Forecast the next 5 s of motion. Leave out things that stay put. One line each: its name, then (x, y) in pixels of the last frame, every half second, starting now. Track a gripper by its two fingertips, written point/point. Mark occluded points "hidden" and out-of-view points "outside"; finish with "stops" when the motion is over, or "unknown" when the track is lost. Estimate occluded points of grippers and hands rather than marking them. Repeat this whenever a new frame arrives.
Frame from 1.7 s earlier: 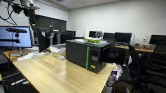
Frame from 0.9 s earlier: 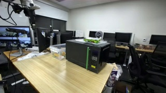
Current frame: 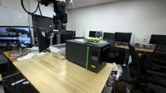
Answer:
black microwave door: (78, 54) (78, 54) (78, 54) (78, 54) (78, 54) (78, 54) (78, 54) (76, 55) (70, 58) (69, 59) (69, 59)
gripper: (63, 30)/(57, 30) (67, 33)/(60, 33) (89, 38)/(80, 39) (90, 43)/(80, 43) (96, 49)/(87, 49) (93, 53)/(88, 52) (90, 51)/(88, 51) (88, 52)/(86, 51) (71, 54)/(69, 54) (55, 32)/(50, 34) (76, 27)/(71, 28)

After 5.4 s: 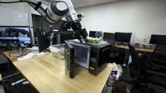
green snack bag: (92, 41) (92, 41) (92, 41) (92, 41) (92, 41) (92, 41) (94, 42) (93, 41) (89, 41) (84, 37) (83, 32)
black microwave door: (69, 59) (59, 59) (49, 56) stops
white printed paper: (91, 42) (91, 42) (91, 42) (91, 42) (91, 42) (91, 42) (93, 43) (91, 43) (88, 43) (82, 42) (81, 41)
gripper: (87, 42)/(82, 43) (68, 54)/(66, 54) (46, 43)/(45, 43) (70, 31)/(66, 32) (94, 35)/(87, 38) (91, 38)/(84, 41) (96, 40)/(89, 43) (96, 40)/(91, 43) (88, 39)/(84, 41) (84, 36)/(81, 37) (85, 29)/(83, 31)

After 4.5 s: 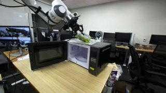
green snack bag: (84, 37) (83, 31) (79, 29) (71, 40) (67, 52) (68, 58) (71, 58) (73, 55) (76, 51) (80, 53) (79, 64)
gripper: (84, 35)/(81, 37) (85, 29)/(83, 31) (79, 27)/(77, 29) (72, 35)/(68, 38) (68, 49)/(63, 51) (69, 56)/(65, 57) (72, 56)/(68, 58) (71, 55)/(67, 57) (74, 50)/(71, 52) (82, 50)/(79, 52) (85, 54)/(79, 59)

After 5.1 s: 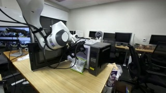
green snack bag: (78, 65) (76, 68) (75, 68) (75, 68) (75, 68) (75, 68) (75, 68) (75, 68) stops
gripper: (85, 55)/(78, 59) (83, 56)/(74, 61) (83, 62)/(72, 67) (81, 62)/(70, 66) (74, 62)/(62, 64) (70, 62)/(58, 64) (69, 64)/(57, 66) (70, 69)/(59, 74) (71, 67)/(64, 73) (77, 64)/(70, 71) (77, 69)/(70, 75)

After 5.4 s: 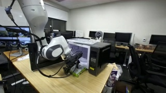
green snack bag: (77, 69) (76, 70) (74, 68) (73, 62) (75, 55) (80, 56) (82, 56) (82, 57) stops
gripper: (78, 69)/(71, 75) (77, 71)/(74, 74) (74, 69)/(72, 71) (71, 62)/(68, 64) (76, 55)/(74, 57) (80, 58)/(78, 60) (82, 56)/(80, 58) (84, 55)/(82, 57) (85, 53)/(80, 59) (83, 55)/(77, 61) (78, 62)/(69, 67)

